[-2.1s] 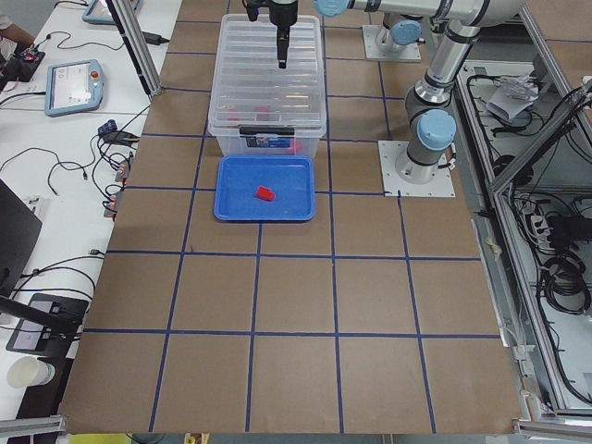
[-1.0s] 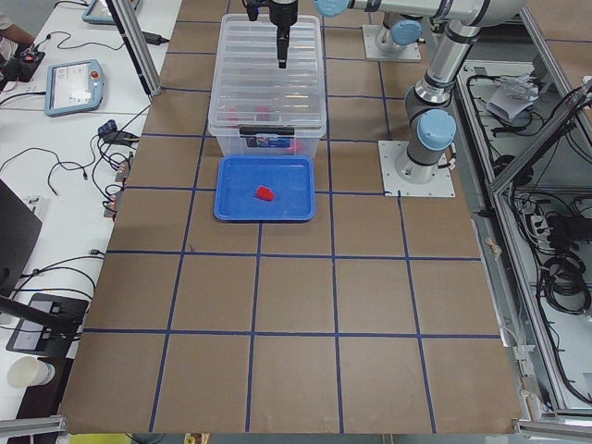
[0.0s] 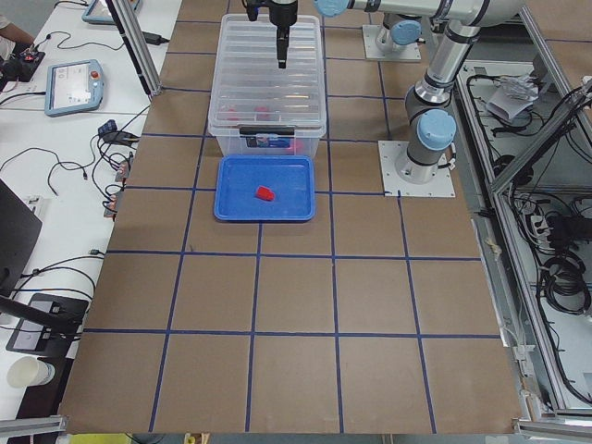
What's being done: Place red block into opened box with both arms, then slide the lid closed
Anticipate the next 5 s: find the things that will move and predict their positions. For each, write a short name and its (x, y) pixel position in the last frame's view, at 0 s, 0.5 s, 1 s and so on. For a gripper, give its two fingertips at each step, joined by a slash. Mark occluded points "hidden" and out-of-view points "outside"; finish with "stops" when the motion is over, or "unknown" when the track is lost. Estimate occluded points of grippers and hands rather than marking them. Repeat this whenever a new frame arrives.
red block: (265, 193) (265, 193) (265, 193) (265, 193) (265, 193) (265, 193) (265, 193) (265, 193) (265, 193) (259, 187) (249, 178)
clear ribbed plastic lid: (268, 71) (268, 71) (268, 71) (268, 69) (268, 68) (269, 59) (269, 50) (270, 45) (270, 40) stops
robot's left gripper: (282, 69)/(284, 51) (281, 69)/(283, 50) (278, 72)/(278, 53) (275, 101)/(270, 81) (263, 141)/(258, 117) (250, 176)/(246, 153) (254, 193)/(250, 170) (257, 202)/(257, 180) (262, 205)/(264, 184) (260, 200)/(264, 183) (256, 192)/(258, 184)
robot's right gripper: outside (281, 9)/outside (275, 17)/(279, 4) (272, 22)/(276, 9) (272, 22)/(275, 9) (270, 16)/(274, 3) (271, 8)/outside (272, 2)/outside outside stops

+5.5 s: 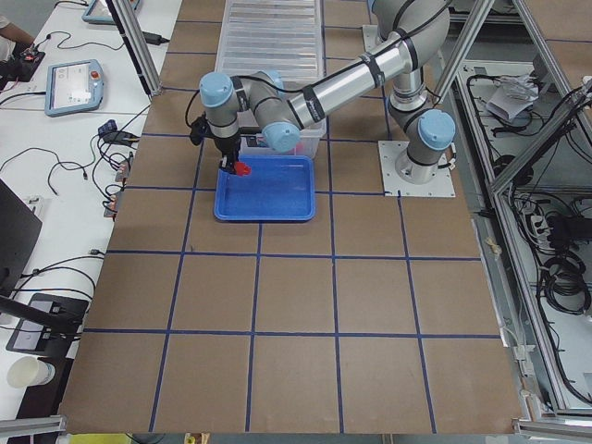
red block: (240, 168) (232, 125) (240, 118) (250, 116) (255, 115) hidden hidden hidden hidden hidden hidden
robot's left gripper: (234, 174)/(236, 166) (223, 128)/(226, 120) (238, 111)/(238, 104) (248, 118)/(248, 111) (254, 124)/(254, 117) (261, 133)/(261, 126) (262, 135)/(262, 128) (259, 132)/(259, 118) (259, 119)/(259, 104) (260, 90)/(260, 72) (266, 76)/(266, 57)

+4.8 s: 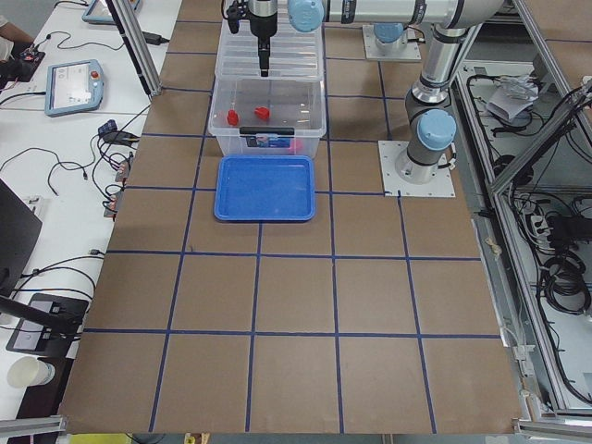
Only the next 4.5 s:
clear ribbed plastic lid: (270, 35) (270, 35) (270, 36) (270, 41) (269, 46) (269, 52) (269, 59) (268, 65) (268, 70) (268, 70)
robot's right gripper: outside outside outside outside outside (270, 7)/outside (270, 16)/(273, 3) (270, 18)/(273, 5) (269, 11)/outside outside

